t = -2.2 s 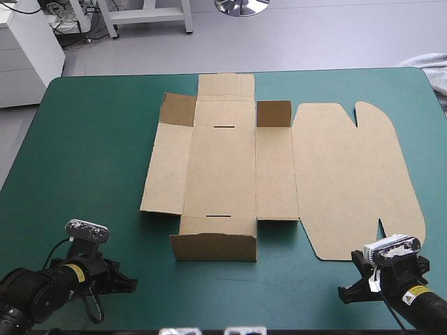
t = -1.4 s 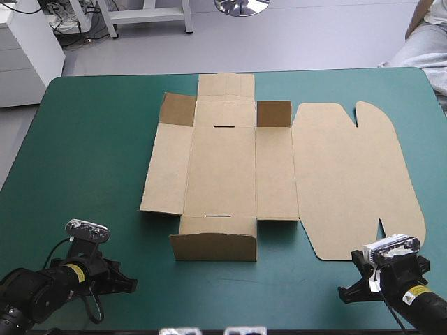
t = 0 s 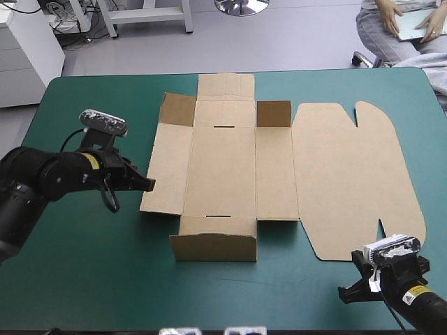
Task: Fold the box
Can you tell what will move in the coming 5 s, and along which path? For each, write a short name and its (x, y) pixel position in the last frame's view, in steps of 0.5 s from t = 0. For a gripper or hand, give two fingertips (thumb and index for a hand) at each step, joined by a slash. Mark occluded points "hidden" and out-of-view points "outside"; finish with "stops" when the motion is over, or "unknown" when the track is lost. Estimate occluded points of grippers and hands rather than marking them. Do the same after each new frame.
brown cardboard box: (279, 171) (279, 171) (279, 171) (279, 171) (279, 171) (280, 171) (279, 170) (273, 167) (276, 172) (285, 199) (266, 217)
left gripper: (134, 168)/(134, 172) (120, 153)/(119, 158) (133, 160)/(110, 171) (151, 173)/(130, 182) (169, 182)/(150, 190) (179, 182)/(160, 188) (173, 182)/(161, 184) (168, 167)/(161, 168) (177, 144)/(172, 144) (198, 133)/(195, 130) (205, 127)/(203, 122)
right gripper: (354, 253)/(416, 256) (354, 253)/(416, 256) (354, 253)/(416, 256) (354, 253)/(416, 256) (354, 253)/(416, 256) (354, 253)/(416, 256) (354, 253)/(416, 256) (354, 253)/(416, 256) (354, 253)/(416, 256) (356, 250)/(417, 253) (362, 233)/(423, 239)
hand on the left: (402, 15)/(397, 33) (396, 23)/(387, 31) (395, 16)/(390, 21) outside outside outside (411, 10)/(401, 17) (419, 10)/(412, 18) (422, 11)/(417, 20) (416, 11)/(409, 22) (391, 14)/(378, 27)
hand on the right: (417, 27)/(422, 41) outside outside outside outside outside outside (434, 15)/(428, 23) (429, 17)/(424, 25) (429, 20)/(424, 31) (439, 29)/(436, 48)

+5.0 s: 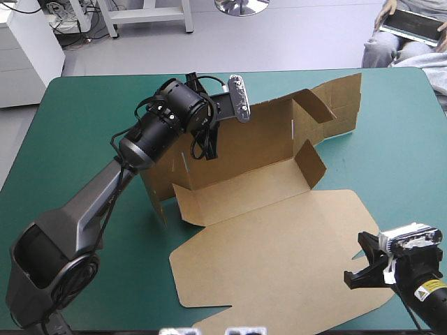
brown cardboard box: (265, 216) (259, 226) (248, 229) (245, 229) (244, 232) (243, 232) (242, 232) (239, 232) stops
left gripper: (203, 127)/(201, 122) (209, 142)/(209, 135) (203, 146)/(204, 139) (201, 147)/(202, 139) (201, 153)/(203, 146) stops
right gripper: (361, 235)/(422, 241) (367, 211)/(429, 216) (363, 176)/(421, 178) (351, 137)/(398, 136) (335, 104)/(366, 100) (331, 121)/(354, 119) (327, 139)/(343, 139) (318, 153)/(326, 154) (304, 167)/(309, 168) (293, 182)/(306, 175) (283, 198)/(307, 179)
hand on the left: (391, 14)/(378, 27) (388, 39)/(378, 51) (381, 52)/(375, 63) (382, 36)/(377, 47) (391, 14)/(383, 27) (395, 16)/(391, 27) (399, 19)/(399, 27) (399, 18)/(400, 27) (397, 15)/(398, 28) (392, 13)/(387, 27) (387, 11)/(374, 25)
hand on the right: (439, 29)/(437, 49) (409, 44)/(401, 57) (388, 56)/(380, 66) outside outside outside outside outside outside outside (434, 33)/(432, 41)

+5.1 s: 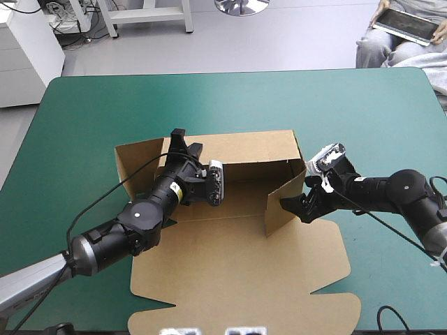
brown cardboard box: (236, 232) (236, 232) (236, 231) (243, 232) (252, 235) (253, 235) (254, 235) (254, 235) (256, 235) stops
left gripper: (199, 151)/(200, 144) (199, 151)/(201, 144) (200, 151)/(201, 144) (209, 160)/(210, 149) (227, 179)/(226, 157) (222, 175)/(222, 162) (164, 148)/(163, 144) (90, 142)/(89, 144) (67, 145)/(67, 148) stops
right gripper: (281, 202)/(307, 180) (274, 192)/(303, 174) (275, 180)/(301, 169) (290, 166)/(300, 163) (293, 162)/(300, 160) (293, 162)/(300, 160) (293, 162)/(300, 160) (293, 162)/(300, 160) (296, 162)/(303, 160) (297, 158)/(304, 155) (297, 152)/(305, 149)
hand on the left: (386, 10)/(372, 25) outside outside outside (404, 6)/(396, 16) (420, 9)/(411, 16) (428, 16)/(417, 23) (425, 19)/(414, 26) (411, 17)/(400, 20) outside outside
hand on the right: (434, 33)/(432, 41) outside outside (413, 2)/(410, 8) outside outside outside outside outside outside (389, 11)/(385, 18)

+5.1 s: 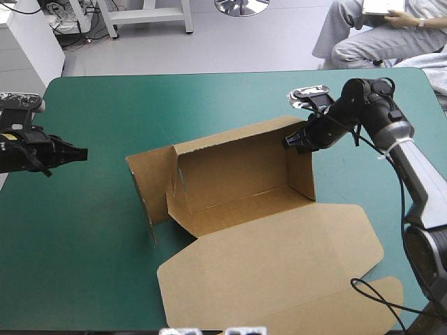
brown cardboard box: (258, 233) (257, 222) (258, 223) (257, 222) (254, 218) (269, 202) (270, 180) (264, 177) (265, 176) (277, 176) (284, 177)
left gripper: (64, 145)/(64, 148) (64, 145)/(64, 148) (64, 145)/(64, 148) (64, 145)/(64, 148) (64, 145)/(64, 148) (64, 145)/(64, 148) (58, 149)/(58, 152) (98, 152)/(98, 155) (133, 147)/(133, 150) (157, 130)/(157, 133) (176, 126)/(176, 130)
right gripper: (298, 151)/(305, 148) (274, 149)/(297, 143) (276, 151)/(307, 142) (279, 169)/(296, 162) (285, 161)/(292, 158) (307, 137)/(314, 135) (328, 121)/(335, 119) (329, 120)/(336, 118) (332, 120)/(339, 117) stops
hand on the left: outside outside outside (431, 19)/(421, 27) outside (446, 25)/(444, 37) (432, 16)/(425, 27) (416, 12)/(407, 20) (398, 11)/(389, 16) (380, 19)/(370, 24) (362, 40)/(349, 43)
hand on the right: (389, 11)/(385, 18) (377, 2)/(371, 8) (435, 22)/(434, 35) outside outside outside outside outside outside (425, 30)/(424, 41) (372, 40)/(367, 47)

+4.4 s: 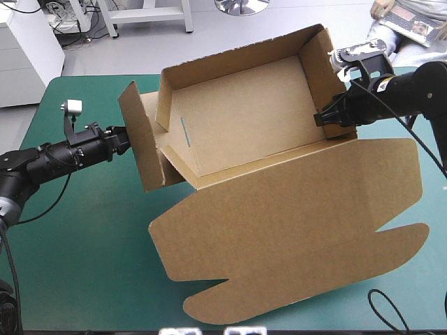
brown cardboard box: (275, 176) (282, 177) (283, 177) (281, 176) (277, 174) (267, 172) (256, 183) (251, 202) (249, 213) (242, 219) (244, 220)
left gripper: (152, 131)/(153, 134) (171, 127)/(172, 131) (184, 125)/(184, 129) (194, 123)/(194, 128) (201, 121)/(196, 124) (197, 121)/(183, 121) (186, 126)/(174, 126) (187, 139)/(180, 139) (190, 154)/(183, 154) (187, 163)/(180, 162) (193, 163)/(173, 159)
right gripper: (336, 120)/(343, 118) (335, 120)/(342, 117) (334, 119)/(341, 117) (334, 119)/(341, 117) (331, 118)/(338, 116) (323, 118)/(329, 116) (307, 131)/(314, 129) (296, 149)/(303, 147) (293, 161)/(300, 160) (291, 170)/(298, 169) (283, 169)/(305, 165)
hand on the left: (384, 14)/(375, 19) (366, 35)/(354, 38) (365, 44)/(352, 47) (376, 45)/(363, 49) (387, 43)/(376, 50) (401, 36)/(394, 48) (412, 33)/(405, 43) (409, 29)/(403, 39) (405, 26)/(399, 37) (401, 25)/(396, 36) (389, 31)/(384, 41)
hand on the right: (438, 27)/(437, 39) (385, 37)/(380, 45) (369, 43)/(364, 51) (377, 46)/(373, 56) (386, 44)/(381, 56) (400, 37)/(393, 49) (411, 33)/(405, 45) (409, 30)/(401, 42) (405, 27)/(397, 39) (402, 25)/(395, 37) (389, 31)/(382, 43)

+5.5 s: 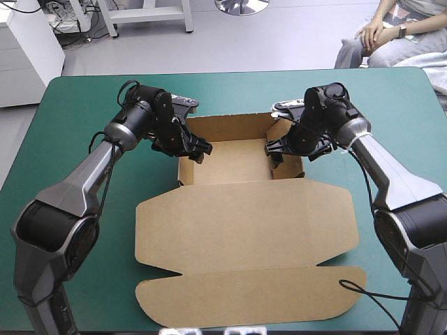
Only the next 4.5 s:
brown cardboard box: (247, 222) (247, 222) (247, 222) (252, 224) (267, 230) (298, 189) (368, 171) (383, 178) (398, 179) (401, 177)
left gripper: (200, 162)/(166, 155) (175, 124)/(138, 119) (129, 165)/(106, 165) (100, 254)/(93, 252) (102, 271)/(98, 270) (102, 269)/(98, 268) (102, 267)/(98, 266) stops
right gripper: (275, 166)/(311, 160) (276, 150)/(315, 142) (276, 152)/(313, 143) (279, 157)/(306, 150) (291, 165)/(298, 162) (337, 128)/(344, 126) (428, 132)/(435, 133) (438, 144)/(444, 145) outside outside
hand on the left: (376, 38)/(371, 49) (369, 43)/(363, 54) (374, 42)/(369, 54) (390, 34)/(385, 44) (406, 17)/(402, 26) outside outside outside outside (440, 44)/(441, 52)
hand on the right: (376, 38)/(367, 51) (369, 42)/(361, 56) (375, 42)/(366, 56) (385, 39)/(378, 54) (389, 40)/(383, 55) (375, 30)/(369, 43) (367, 22)/(363, 33) (372, 27)/(367, 39) (395, 44)/(391, 57) (411, 49)/(408, 58)

